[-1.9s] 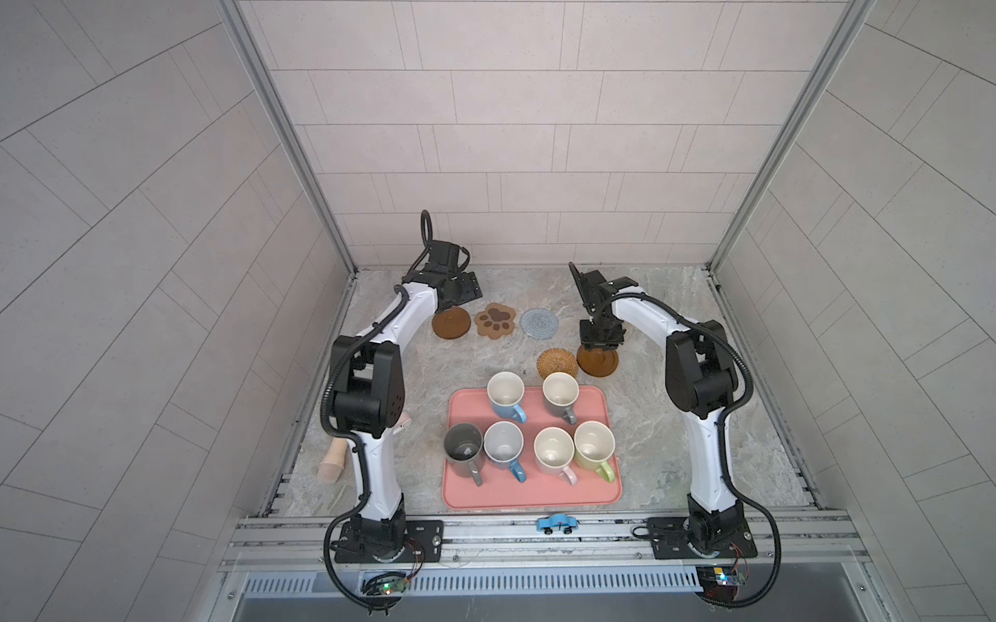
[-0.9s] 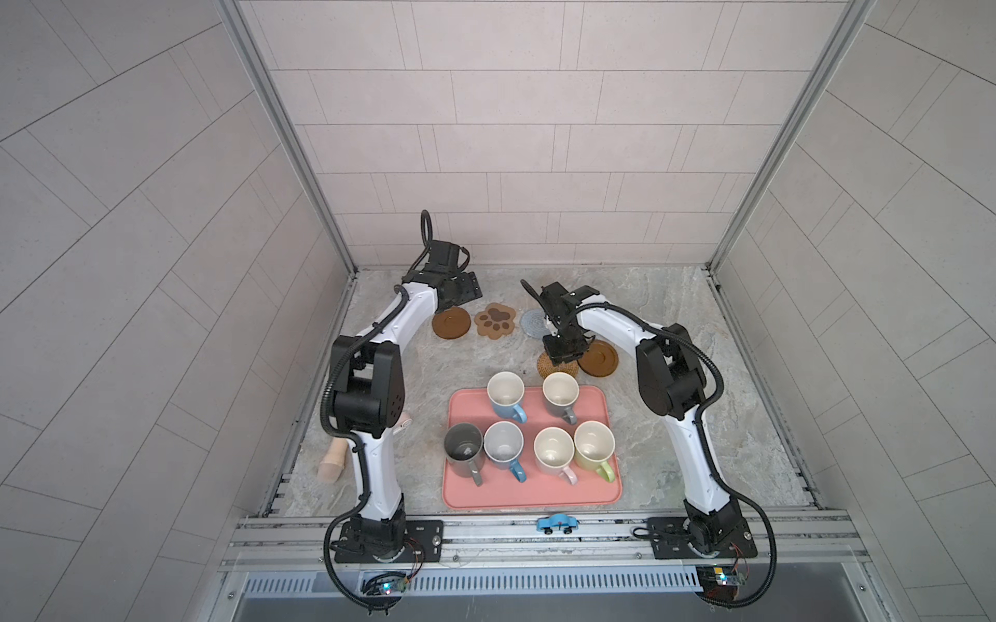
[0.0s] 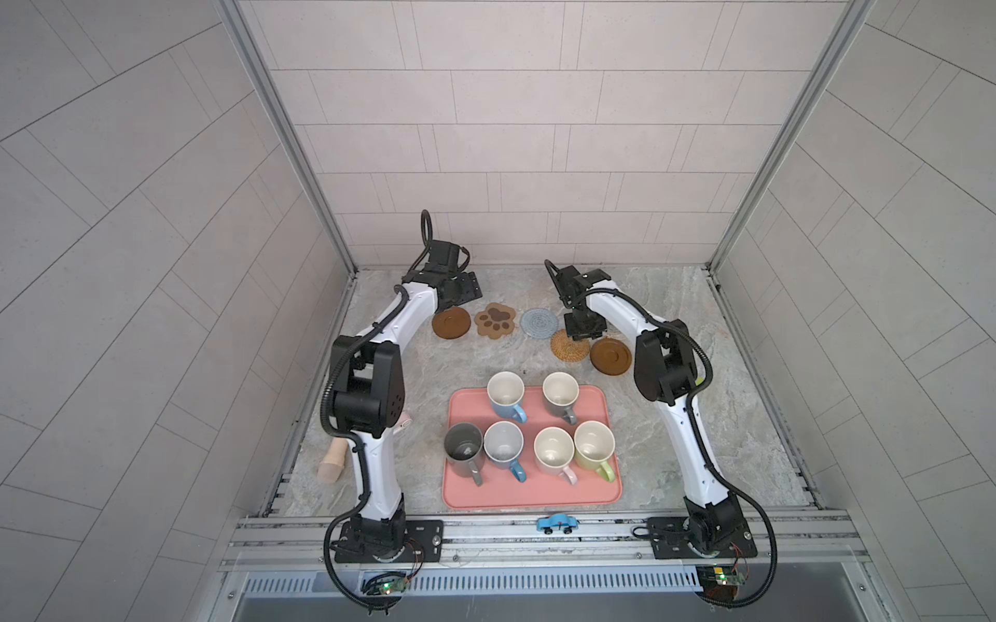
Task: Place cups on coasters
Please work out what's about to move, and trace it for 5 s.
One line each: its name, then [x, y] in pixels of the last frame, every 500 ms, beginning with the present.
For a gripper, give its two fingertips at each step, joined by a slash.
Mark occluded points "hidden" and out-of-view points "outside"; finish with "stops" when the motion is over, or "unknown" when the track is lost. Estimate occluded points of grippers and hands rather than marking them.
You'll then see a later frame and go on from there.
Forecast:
tan woven coaster: [570, 345] [570, 345] [570, 345] [575, 343] [582, 337] [583, 332] [584, 328] stops

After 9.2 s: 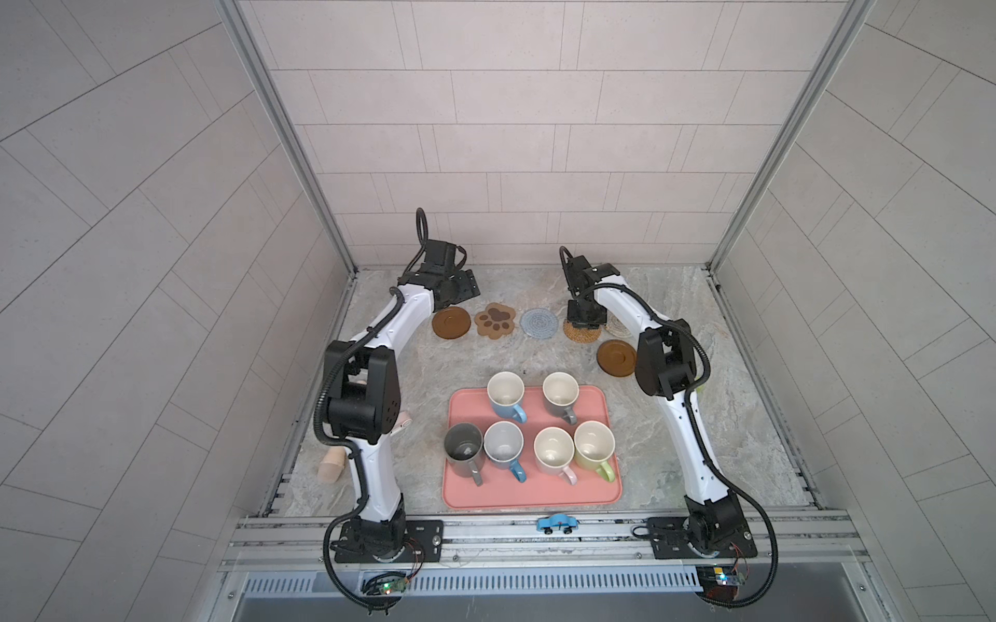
dark brown wooden coaster: [616, 358] [616, 358] [616, 358] [616, 358] [616, 358] [616, 358] [616, 358] [622, 357] [642, 353] [663, 348] [673, 341]
right gripper: [580, 328]/[590, 327] [584, 327]/[593, 326] [588, 325]/[597, 324] [591, 323]/[601, 323] [608, 337]/[618, 337] [618, 351]/[627, 351] [624, 352]/[632, 353] [631, 351]/[639, 352] [648, 344]/[656, 346] [665, 338]/[673, 340] [671, 328]/[679, 330]

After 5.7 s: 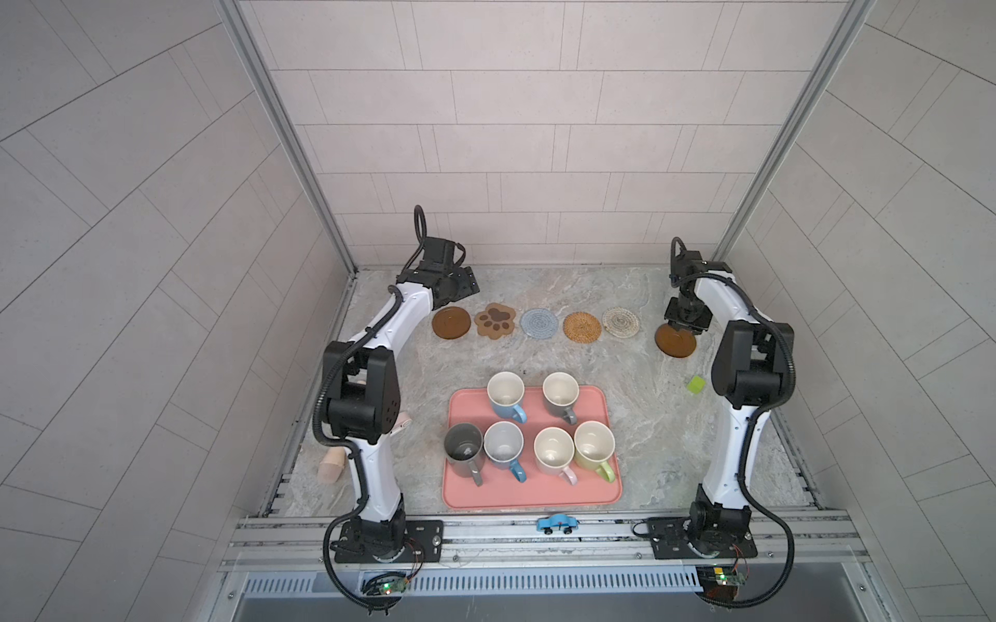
right gripper: [677, 328]/[685, 331] [679, 337]/[687, 340] [682, 345]/[689, 348] [683, 346]/[691, 349] [685, 346]/[692, 350] [685, 347]/[691, 350] [680, 342]/[686, 345] [675, 337]/[681, 340] [674, 331]/[680, 334] [665, 318]/[671, 321] [644, 308]/[650, 311]

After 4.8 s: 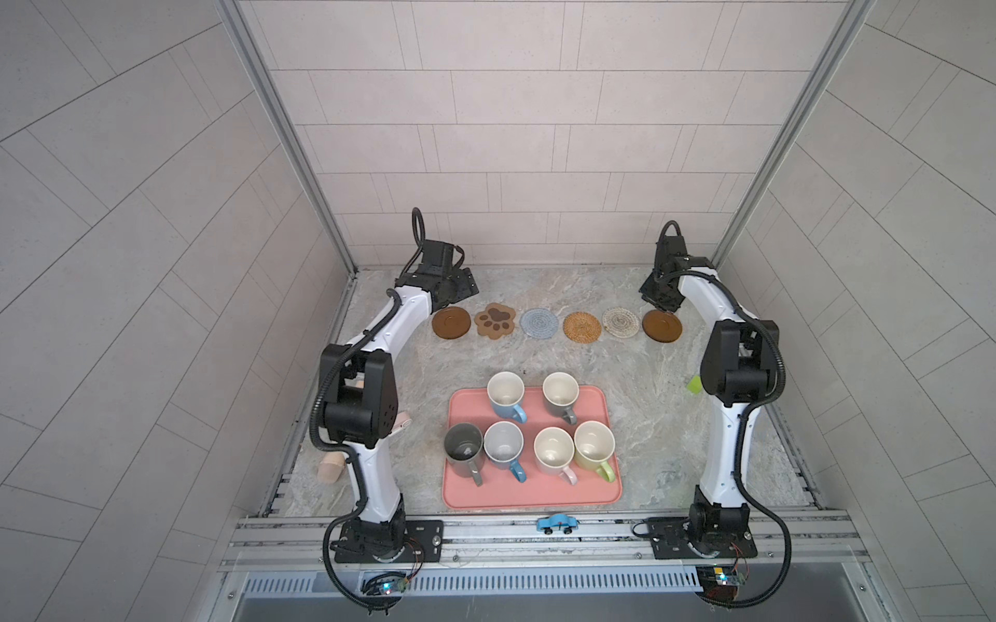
right gripper: [650, 305]/[657, 308] [633, 313]/[639, 316] [620, 320]/[626, 323] [622, 326]/[629, 329] [622, 323]/[629, 327] [622, 316]/[629, 319] [636, 312]/[642, 315] [647, 309]/[653, 312] stops

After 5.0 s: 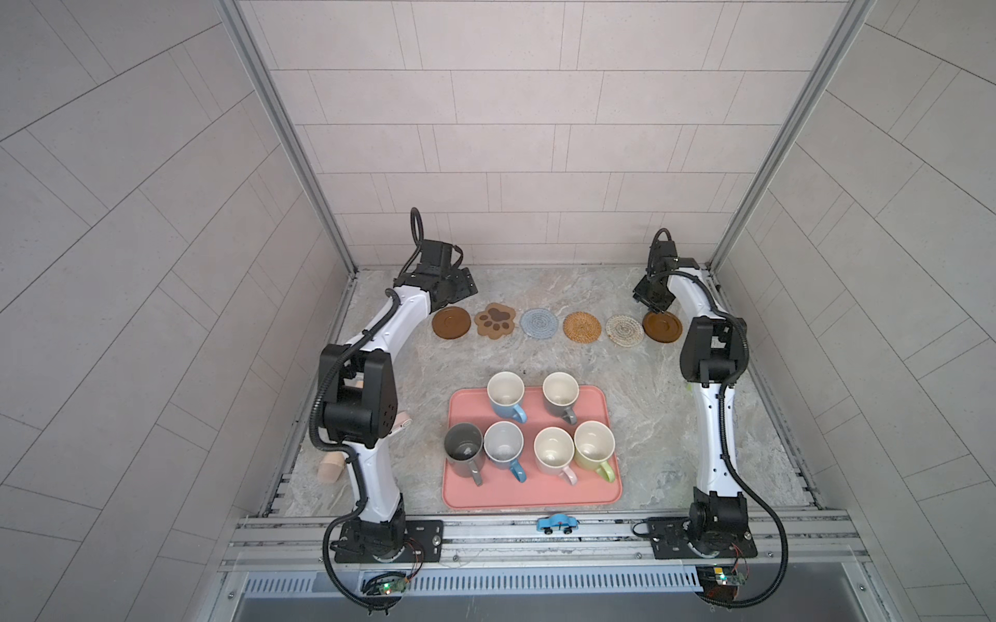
left gripper: [464, 297]/[458, 300] [464, 297]/[458, 300] [463, 297]/[457, 300] [461, 295]/[454, 299] [458, 294]/[452, 297] [455, 301]/[449, 304] [454, 316]/[448, 319] [453, 325]/[447, 328] stops
right gripper: [644, 308]/[650, 311] [648, 311]/[654, 314] [653, 313]/[659, 316] [664, 322]/[670, 325] [675, 331]/[681, 334] [672, 340]/[678, 343] [668, 353]/[676, 355] stops

